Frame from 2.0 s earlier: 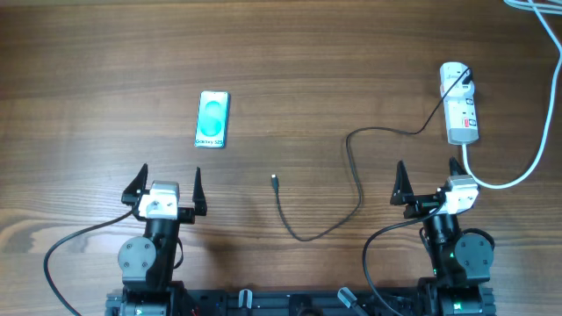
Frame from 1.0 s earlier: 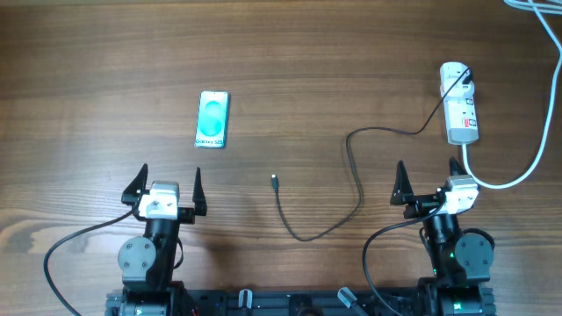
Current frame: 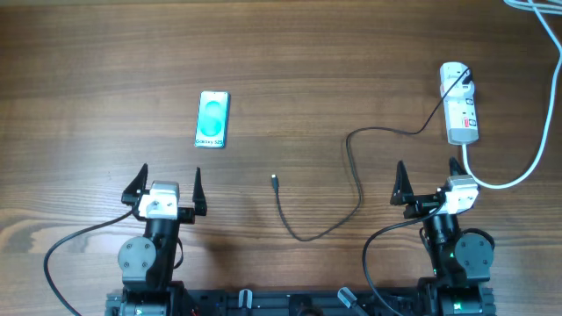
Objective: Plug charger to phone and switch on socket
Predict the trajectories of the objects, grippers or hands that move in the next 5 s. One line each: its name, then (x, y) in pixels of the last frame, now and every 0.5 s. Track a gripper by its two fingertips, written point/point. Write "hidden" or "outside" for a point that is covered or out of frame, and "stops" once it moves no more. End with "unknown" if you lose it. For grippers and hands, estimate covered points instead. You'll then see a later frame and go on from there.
robot's left gripper: (148, 165)/(197, 170) (148, 165)/(197, 170) (148, 165)/(197, 169) (148, 165)/(197, 170) (148, 165)/(197, 170) (168, 164)/(214, 174) (168, 166)/(210, 167) (178, 128)/(218, 110) (202, 131)/(202, 131) (190, 123)/(229, 115) (195, 129)/(232, 121)

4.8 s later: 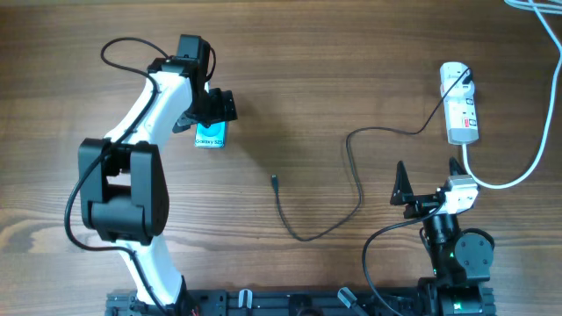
blue Galaxy phone: (212, 119) (212, 119) (211, 132) (211, 153) (211, 164) stops
robot's left gripper: (192, 125)/(230, 117) (196, 128)/(233, 121) (199, 130)/(228, 125) (200, 161)/(226, 156) (198, 171)/(232, 164) (197, 168)/(235, 160) (189, 148)/(229, 139) (193, 159)/(231, 150) (191, 161)/(229, 153) stops

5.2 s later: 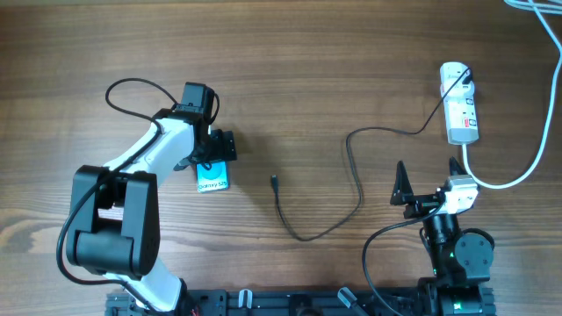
robot's left gripper: (194, 162)/(231, 155) (194, 162)/(232, 155) (205, 163)/(244, 160) (199, 166)/(237, 158) (202, 165)/(235, 157) (199, 165)/(237, 156) (203, 164)/(234, 158) (203, 164)/(234, 158) (202, 164)/(234, 157) (204, 164)/(232, 158) (204, 156)/(231, 150)

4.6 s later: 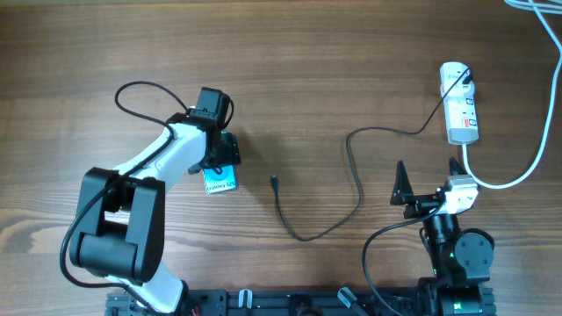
blue Galaxy phone: (219, 163) (220, 161) (222, 159) (222, 159) (223, 160) (229, 159) (237, 156) (242, 154) stops
robot's left gripper: (204, 164)/(232, 158) (205, 156)/(233, 151) (209, 158)/(237, 153) (209, 158)/(237, 153) (209, 159)/(237, 153) (216, 159)/(242, 154) (230, 157)/(252, 150) (234, 155)/(255, 149) stops
robot's right gripper: (400, 163)/(448, 159) (400, 163)/(448, 159) (382, 173)/(425, 160) (391, 163)/(438, 147) (351, 145)/(369, 141) (283, 166)/(302, 159) (243, 176)/(262, 168) (237, 168)/(252, 167) (238, 166)/(248, 166) (239, 164)/(246, 165) (243, 160)/(243, 160)

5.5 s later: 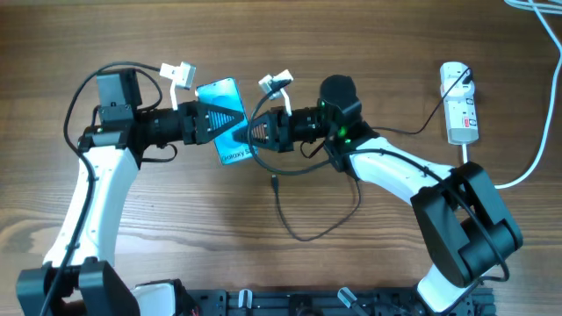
blue Galaxy phone: (225, 121) (227, 116) (225, 103) (225, 98) (225, 95) (227, 97) (222, 114) (215, 133) stops
robot's left gripper: (236, 114)/(241, 116) (239, 112)/(239, 117) (236, 93)/(236, 97) (236, 92)/(236, 96) (236, 91)/(236, 93) (237, 94)/(237, 94) (224, 116)/(224, 116) (220, 131)/(220, 131) stops
robot's right gripper: (235, 137)/(235, 137) (238, 134)/(238, 134) (235, 117)/(235, 116) (234, 113)/(234, 113) (234, 112)/(234, 112) (235, 115)/(236, 110) (252, 137)/(261, 137) (254, 200)/(271, 195) (267, 189)/(280, 184) (275, 190)/(278, 189) (272, 189)/(282, 186)

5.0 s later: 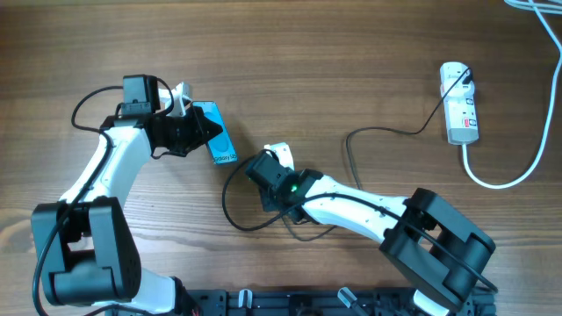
blue Galaxy phone: (215, 133) (215, 133) (215, 133) (215, 133) (216, 133) (216, 133) (217, 133) (217, 132) (217, 132) (212, 126) (200, 113)
black charger cable: (354, 171) (354, 171) (354, 171) (354, 171) (354, 171) (357, 170) (358, 170) (359, 169) (360, 169) (355, 167) (341, 162)
robot's left gripper: (220, 130)/(220, 130) (220, 130)/(220, 130) (220, 130)/(220, 129) (220, 130)/(220, 129) (220, 130)/(221, 129) (222, 129)/(222, 129) (222, 129)/(222, 129) (222, 129)/(222, 129) (222, 128)/(222, 128) (226, 127)/(226, 127) (211, 109)/(211, 109)
robot's right gripper: (272, 189)/(282, 186) (272, 191)/(282, 189) (280, 196)/(291, 195) (292, 204)/(306, 202) (272, 198)/(289, 194) (280, 197)/(296, 192) (281, 190)/(293, 187) (287, 185)/(288, 185) (283, 190)/(296, 188) (285, 190)/(286, 190) (244, 180)/(244, 180)

